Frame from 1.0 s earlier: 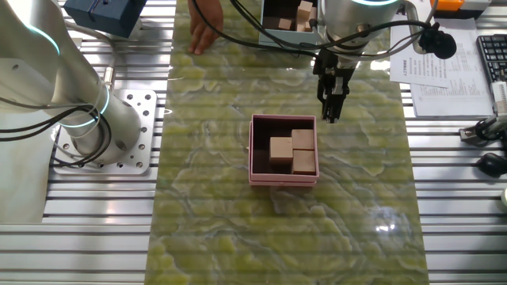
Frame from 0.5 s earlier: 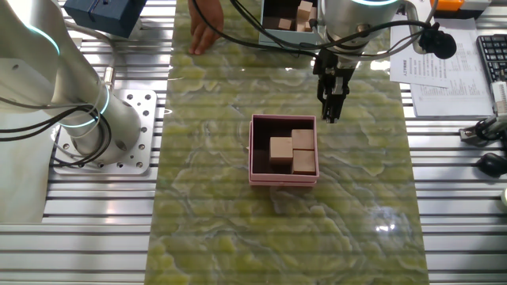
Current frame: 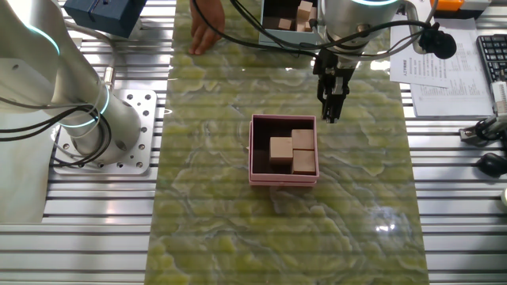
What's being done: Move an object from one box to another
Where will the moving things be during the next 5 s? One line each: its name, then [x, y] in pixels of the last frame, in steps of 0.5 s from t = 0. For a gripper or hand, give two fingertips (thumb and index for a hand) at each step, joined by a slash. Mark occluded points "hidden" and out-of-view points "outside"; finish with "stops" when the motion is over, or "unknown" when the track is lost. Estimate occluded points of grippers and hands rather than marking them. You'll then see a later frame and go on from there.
large wooden cube: [280, 150] [280, 150] [280, 150] [280, 149] [280, 147] [280, 146] [281, 132] [281, 120] [289, 90] [288, 80] [297, 51]
human hand: [216, 36]/[197, 53] [218, 36]/[197, 53] [260, 97]/[252, 108] [267, 109]/[261, 124] [273, 121]/[271, 139] [279, 131]/[278, 151] [279, 118]/[279, 139] [280, 105]/[280, 124] [285, 78]/[288, 97] [285, 67]/[288, 86] [293, 39]/[297, 56]
gripper: [322, 76]/[325, 117] [321, 79]/[324, 116] [318, 93]/[319, 109] [306, 106]/[306, 108] [296, 115]/[296, 115] [297, 116]/[297, 117] [297, 110]/[299, 120] [301, 96]/[304, 122] [310, 81]/[312, 120] [319, 64]/[321, 103] [320, 54]/[322, 90]

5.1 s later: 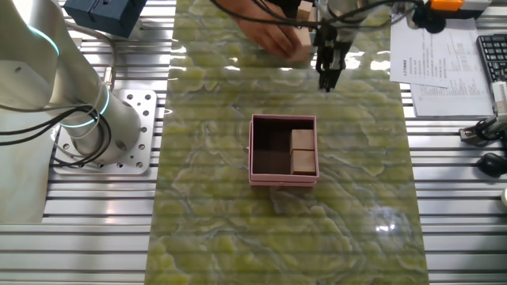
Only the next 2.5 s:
large wooden cube: [299, 44] [291, 20] [287, 13] stops
human hand: [295, 32]/[299, 49] [287, 9]/[292, 25] [283, 3]/[289, 19] [270, 5]/[271, 20] [221, 6]/[210, 19] [221, 2]/[209, 21]
gripper: [321, 55]/[322, 87] [325, 50]/[326, 82] [339, 32]/[337, 65] [339, 37]/[337, 59] [338, 48]/[338, 52] [340, 54]/[340, 54]

